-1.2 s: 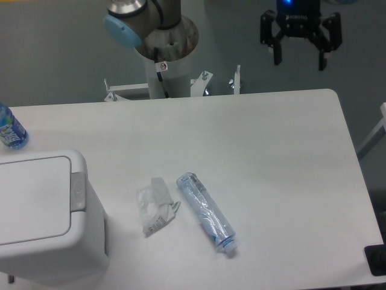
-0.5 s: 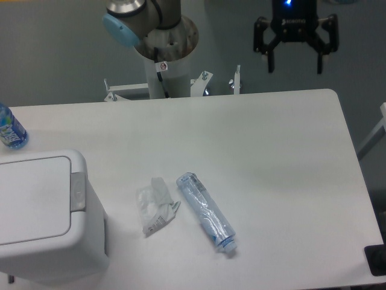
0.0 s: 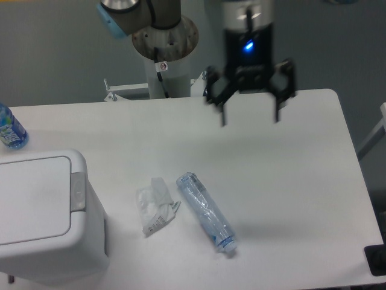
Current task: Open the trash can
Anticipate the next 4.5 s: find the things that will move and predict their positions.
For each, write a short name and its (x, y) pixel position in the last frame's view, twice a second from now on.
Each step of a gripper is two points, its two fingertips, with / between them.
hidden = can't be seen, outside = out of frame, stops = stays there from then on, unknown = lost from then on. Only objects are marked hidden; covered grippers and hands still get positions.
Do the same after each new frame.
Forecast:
gripper: (279, 118)/(230, 122) (175, 166)/(126, 170) (133, 180)/(84, 179) (133, 187)/(85, 187) (134, 190)/(87, 190) (134, 191)/(87, 191) (131, 193)/(84, 194) (130, 191)/(80, 190) (204, 169)/(150, 174) (285, 143)/(233, 157)

